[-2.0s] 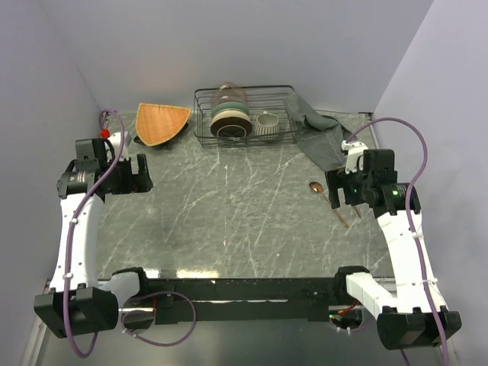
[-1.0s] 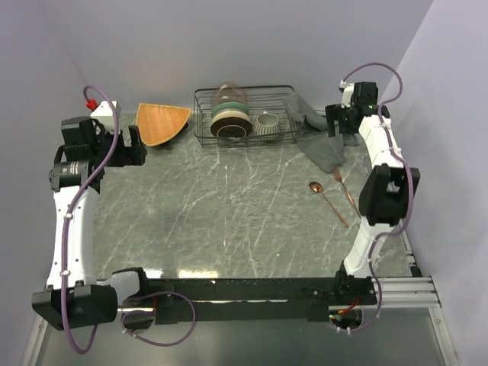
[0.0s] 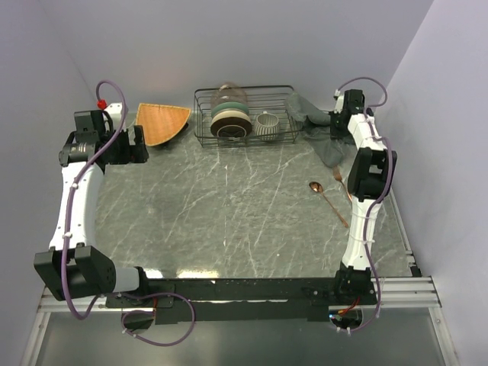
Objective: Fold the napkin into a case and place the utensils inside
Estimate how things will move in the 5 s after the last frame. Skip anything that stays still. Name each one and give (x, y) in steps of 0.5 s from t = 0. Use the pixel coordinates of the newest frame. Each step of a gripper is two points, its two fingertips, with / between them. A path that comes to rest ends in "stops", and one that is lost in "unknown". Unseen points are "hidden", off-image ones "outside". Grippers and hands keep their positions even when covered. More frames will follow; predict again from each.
grey cloth napkin: (322, 130) (343, 103) (294, 121) (262, 212) (255, 233) (255, 233) (255, 233) (255, 233) (255, 233) (253, 231) (227, 223)
robot's left gripper: (120, 156)/(148, 155) (113, 151)/(142, 151) (117, 166)/(146, 167) (126, 176)/(153, 179) (168, 192)/(184, 203) (188, 198)/(201, 204) (184, 191)/(197, 199) (179, 189)/(192, 196) (178, 192)/(192, 199) (163, 187)/(179, 193) (135, 179)/(155, 183)
robot's right gripper: (332, 137)/(332, 137) (354, 83)/(354, 83) (298, 92)/(298, 92) (264, 176)/(280, 172) (277, 188)/(290, 184) (238, 185)/(250, 178) (235, 187)/(247, 183) (237, 198)/(246, 195) (239, 193)/(241, 192) (230, 189)/(230, 189) (189, 158)/(189, 158)

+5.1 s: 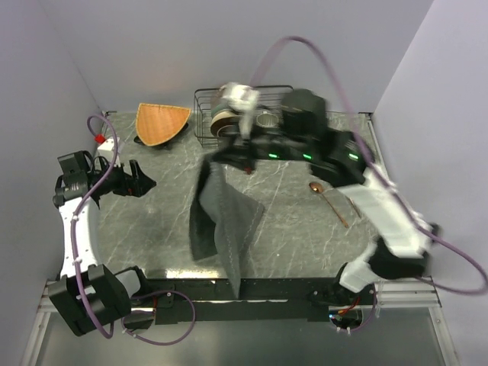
grey cloth napkin: (223, 221) (245, 227) (251, 228) (255, 227) (258, 227) (261, 225) (264, 224) stops
robot's left gripper: (135, 178)/(155, 182) (159, 200)/(173, 214) (178, 219)/(187, 228) (194, 224)/(202, 232) (206, 217)/(211, 226) (233, 207)/(237, 217) (227, 229)/(228, 234) (217, 232)/(217, 237) (218, 230)/(219, 235) (216, 230)/(219, 236) (219, 239)/(220, 241)
robot's right gripper: (212, 156)/(212, 156) (305, 184)/(305, 184) (309, 182)/(309, 182) (327, 177)/(327, 177) (328, 182)/(328, 182) (330, 173)/(330, 173) (333, 171)/(333, 171) (338, 168)/(338, 168) stops

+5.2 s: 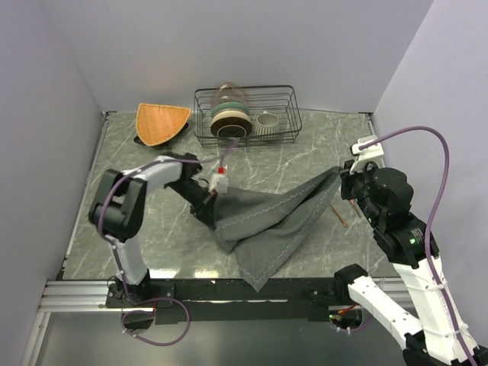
grey cloth napkin: (267, 222) (255, 183) (242, 170) (236, 203) (226, 218) (225, 199) (223, 207) (222, 218) stops
robot's left gripper: (215, 228)/(215, 228) (171, 135)/(171, 135) (108, 128)/(108, 128) (88, 151)/(88, 151) (147, 141)/(147, 141) (162, 137)/(162, 137) (151, 179)/(151, 179) (151, 221)/(151, 221) (148, 226)/(148, 226) (144, 225)/(148, 237) (144, 225)/(147, 238)
robot's right gripper: (340, 168)/(340, 168) (347, 122)/(347, 122) (359, 135)/(359, 135) (349, 161)/(349, 161) (309, 149)/(309, 149) (292, 136)/(292, 136) (287, 167)/(287, 167) (289, 214)/(289, 214) (288, 229)/(288, 229) (290, 246)/(294, 230) (284, 251)/(286, 236)

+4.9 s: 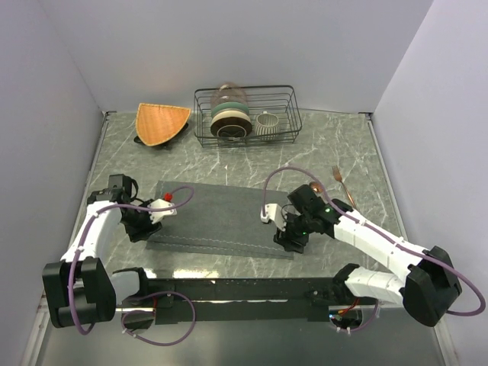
robot's left gripper: (144, 225)/(147, 238) (146, 226)/(148, 240) (154, 233)/(153, 246) (154, 236)/(154, 238) (153, 236)/(153, 237) (153, 238)/(153, 238) (153, 239)/(153, 239) (152, 240)/(152, 240) (151, 242)/(151, 242) (151, 244)/(151, 244) (150, 222)/(150, 229)
robot's right gripper: (285, 250)/(287, 235) (284, 256)/(284, 244) (283, 250)/(283, 247) (284, 249)/(284, 249) (285, 248)/(285, 248) (284, 258)/(284, 252) (284, 253)/(284, 253) (285, 251)/(285, 251) (286, 253)/(286, 253) (286, 256)/(286, 256) (283, 246)/(286, 232)

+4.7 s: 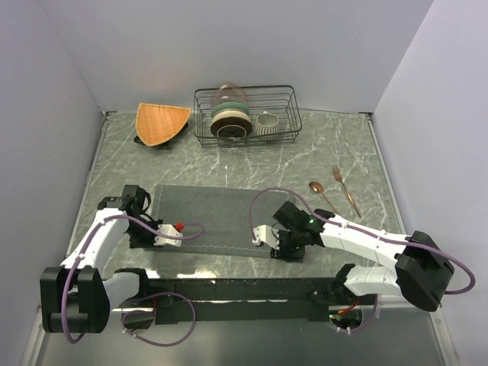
robot's left gripper: (151, 242)/(149, 248) (160, 185)/(170, 201) (171, 149)/(186, 156) (212, 196)/(222, 186) (216, 189)/(223, 175) (183, 184)/(188, 169) (171, 181)/(177, 168) (181, 190)/(188, 177) (178, 193)/(185, 179) (177, 192)/(184, 179) (166, 166)/(177, 158)
robot's right gripper: (287, 262)/(287, 253) (271, 213)/(283, 198) (237, 157)/(250, 153) (220, 185)/(231, 194) (222, 184)/(231, 196) (229, 185)/(237, 198) (226, 185)/(234, 197) (217, 182)/(223, 195) (248, 183)/(254, 196) (264, 183)/(271, 195) (284, 184)/(294, 191)

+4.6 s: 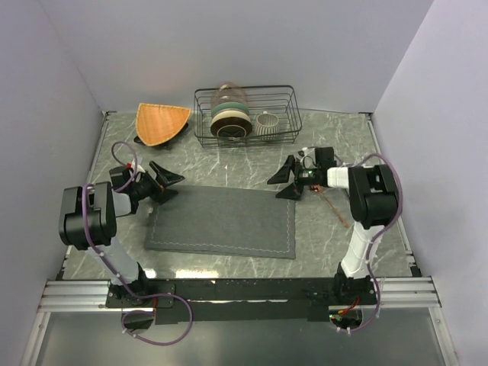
grey cloth napkin: (221, 222) (221, 222) (221, 222) (223, 220) (230, 218) (225, 216) (226, 216) (234, 217) (234, 217) (222, 217) (212, 218)
robot's left gripper: (176, 191)/(183, 177) (160, 162)/(173, 156) (153, 169)/(169, 162) (150, 169)/(167, 163) (150, 173)/(167, 167) (144, 180)/(162, 172) (144, 191)/(163, 183) (158, 200)/(175, 192) (162, 206)/(179, 198) (143, 190)/(162, 182) (136, 190)/(156, 182)
robot's right gripper: (268, 182)/(276, 194) (288, 203)/(298, 209) (286, 216)/(295, 220) (287, 217)/(287, 217) (286, 199)/(286, 199) (237, 201)/(237, 201) (242, 202)/(242, 202) (292, 206)/(292, 206) (295, 204)/(295, 204) (238, 206)/(238, 206) (201, 206)/(201, 206)

